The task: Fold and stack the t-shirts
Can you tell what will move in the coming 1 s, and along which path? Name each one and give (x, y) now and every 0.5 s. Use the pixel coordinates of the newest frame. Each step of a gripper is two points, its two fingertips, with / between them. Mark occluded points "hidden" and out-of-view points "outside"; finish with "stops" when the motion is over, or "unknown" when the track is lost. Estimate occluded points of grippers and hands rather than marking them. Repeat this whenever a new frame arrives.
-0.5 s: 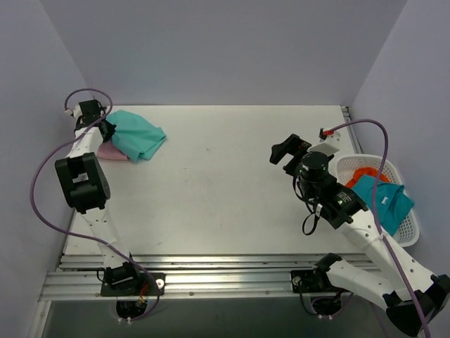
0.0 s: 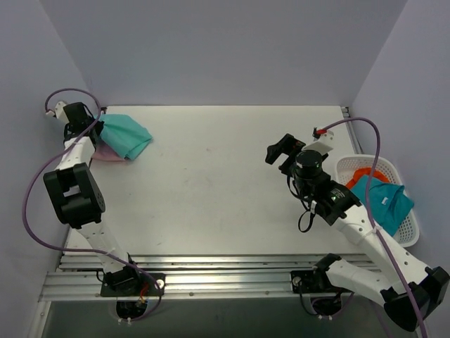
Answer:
folded mint green t-shirt: (124, 135) (117, 141) (117, 141)
left gripper: (101, 130)/(100, 125) (93, 139)/(91, 134) (96, 153)/(90, 139)
right gripper: (269, 163)/(283, 172) (264, 164)/(279, 173) (262, 169)/(276, 177)

